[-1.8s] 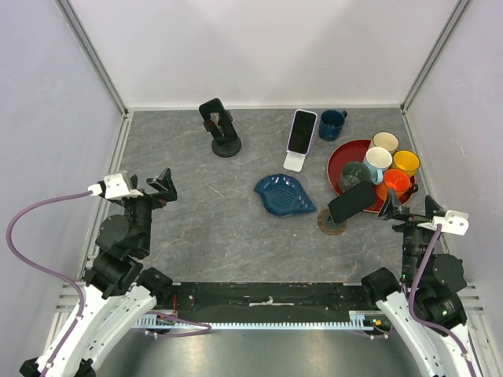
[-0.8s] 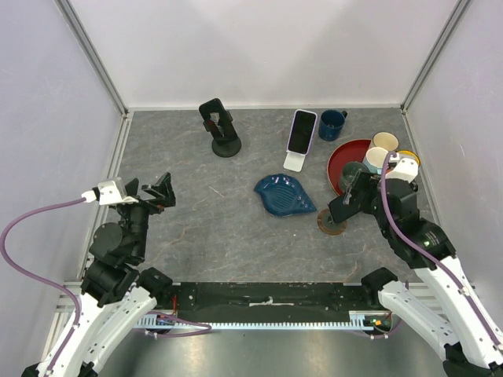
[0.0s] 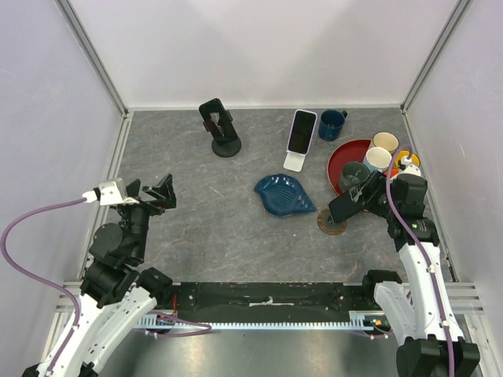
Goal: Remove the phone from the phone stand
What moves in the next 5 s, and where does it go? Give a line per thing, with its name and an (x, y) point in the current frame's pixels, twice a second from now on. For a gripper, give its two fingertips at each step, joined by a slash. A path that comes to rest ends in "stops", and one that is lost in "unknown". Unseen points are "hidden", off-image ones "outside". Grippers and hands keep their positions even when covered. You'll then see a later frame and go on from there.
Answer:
black phone: (351, 202) (351, 202) (351, 200) (348, 195) (329, 194) (284, 211) (259, 221) (248, 226) (244, 229) stops
robot's left gripper: (140, 179)/(169, 174) (143, 178)/(172, 173) (145, 178)/(174, 174) (168, 176)/(196, 178) (214, 188)/(234, 202) (232, 202)/(249, 218) (237, 210)/(255, 227) (235, 212)/(254, 230) (240, 217)/(257, 236) (239, 219)/(256, 238) (238, 219)/(254, 235)
robot's right gripper: (351, 190)/(369, 200) (352, 197)/(359, 201) (356, 198)/(359, 199) (358, 188)/(361, 189) (338, 187)/(341, 188) (284, 210)/(286, 210) (261, 214)/(263, 215) (252, 223)/(254, 223) (249, 222)/(251, 222) stops

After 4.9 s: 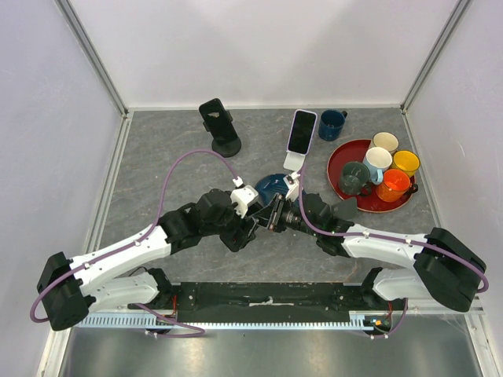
black phone: (241, 227) (235, 222) (216, 205) (183, 178) (157, 166) (141, 171) (142, 172) (142, 173) (142, 173) hidden (142, 173)
robot's left gripper: (238, 219)/(254, 236) (235, 221)/(251, 236) (205, 201)/(225, 208) (176, 175)/(197, 175) (144, 176)/(163, 170) (134, 179)/(153, 171) (134, 179)/(153, 171) (132, 180)/(154, 171) (138, 167)/(161, 156) (187, 157)/(213, 159) (186, 193)/(210, 202)
robot's right gripper: (248, 219)/(249, 219) (244, 216)/(256, 218) (282, 193)/(304, 194) (297, 203)/(321, 198) (306, 205)/(330, 199) (306, 206)/(331, 200) (307, 206)/(332, 200) (308, 206)/(333, 201) (307, 210)/(332, 203) (288, 207)/(311, 195) (290, 170)/(316, 164)

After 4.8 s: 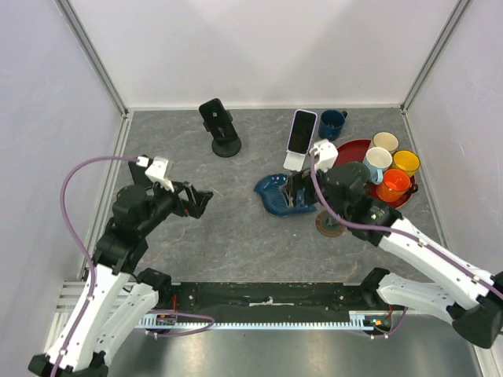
phone in lavender case: (302, 131) (302, 131) (302, 131) (302, 131) (302, 131) (302, 130) (301, 127) (289, 146) (269, 194) (262, 218) (262, 224)
robot's left gripper: (187, 184)/(211, 192) (184, 192)/(208, 203) (185, 193)/(209, 204) (188, 193)/(213, 204) (189, 193)/(213, 204) (189, 193)/(213, 204) (189, 193)/(213, 204) (188, 193)/(213, 203) (205, 202)/(226, 210) (234, 212)/(254, 223) (249, 218)/(271, 232)
robot's right gripper: (282, 187)/(308, 177) (305, 145)/(327, 145) (313, 122)/(328, 121) (309, 126)/(318, 124) (307, 121)/(312, 119) (308, 121)/(309, 120) (312, 115)/(313, 114) (286, 133)/(288, 132) (275, 183)/(277, 183) (269, 204)/(271, 205) (267, 209)/(269, 209)

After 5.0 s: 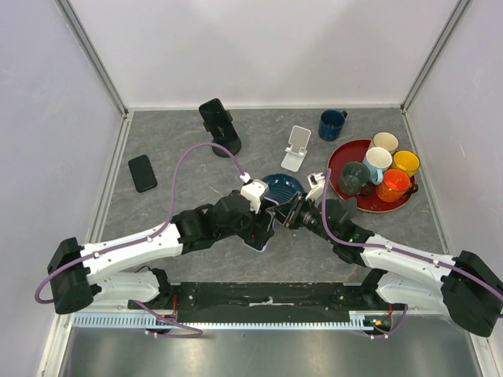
phone in lavender case: (262, 225) (261, 223) (260, 223) (252, 222) (216, 208) (182, 183) (170, 165) (164, 166) stops
robot's left gripper: (250, 217)/(272, 231) (249, 215)/(272, 228) (252, 217)/(272, 227) (247, 219)/(267, 229) (207, 209)/(229, 210) (172, 187)/(192, 181) (160, 165)/(179, 158) (155, 170)/(173, 164) stops
robot's right gripper: (268, 209)/(269, 210) (268, 209)/(270, 209) (268, 209)/(270, 209) (266, 206)/(281, 205) (303, 191)/(323, 190) (331, 195)/(354, 192) (329, 197)/(353, 194) stops

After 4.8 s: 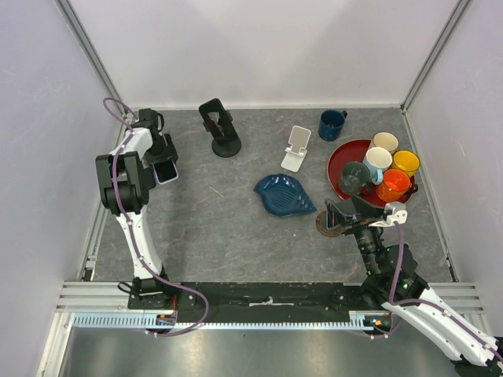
black phone: (218, 120) (218, 120) (218, 120) (218, 120) (218, 120) (218, 120) (220, 121) (221, 129) (235, 158) (235, 183) (235, 189)
black round-base clamp stand: (223, 134) (223, 134) (223, 134) (223, 134) (223, 134) (223, 134) (224, 134) (223, 142) (234, 171) (232, 193) (232, 200)
robot's left gripper: (155, 170)/(174, 164) (154, 171)/(175, 164) (153, 162)/(175, 153) (166, 144)/(184, 133) (191, 120)/(201, 117) (204, 115)/(211, 113) (215, 119)/(218, 119) (216, 129)/(217, 129) (229, 156)/(233, 155) (228, 184)/(233, 184) (228, 191)/(233, 190)
robot's right gripper: (326, 199)/(350, 195) (325, 200)/(350, 195) (325, 200)/(350, 196) (323, 202)/(348, 197) (322, 203)/(346, 197) (317, 204)/(341, 198) (314, 205)/(339, 198) (310, 207)/(334, 199) (292, 216)/(313, 200) (281, 229)/(297, 211) (269, 239)/(285, 221)

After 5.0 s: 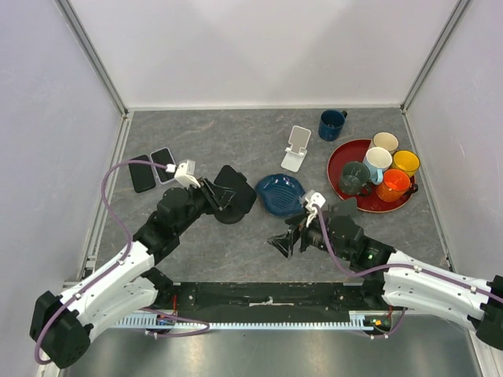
black phone: (235, 189) (246, 191) (243, 193) (242, 195) (242, 195) (242, 195) (242, 195) (242, 195) (242, 195) (243, 194) (239, 184)
robot's left gripper: (229, 191)/(234, 190) (240, 194)/(245, 192) (236, 195)/(241, 194) (229, 202)/(243, 198) (212, 196)/(233, 194) (190, 211)/(207, 201) (204, 205)/(220, 201) (216, 203)/(232, 208) (228, 203)/(238, 209) (237, 204)/(246, 210) (241, 205)/(243, 207)
robot's right gripper: (268, 239)/(284, 221) (266, 236)/(284, 219) (264, 238)/(282, 221) (264, 238)/(282, 221) (270, 239)/(289, 222) (272, 235)/(291, 216) (268, 240)/(286, 217) (269, 240)/(286, 216) (266, 238)/(284, 214) (264, 235)/(282, 213) (247, 225)/(268, 203)

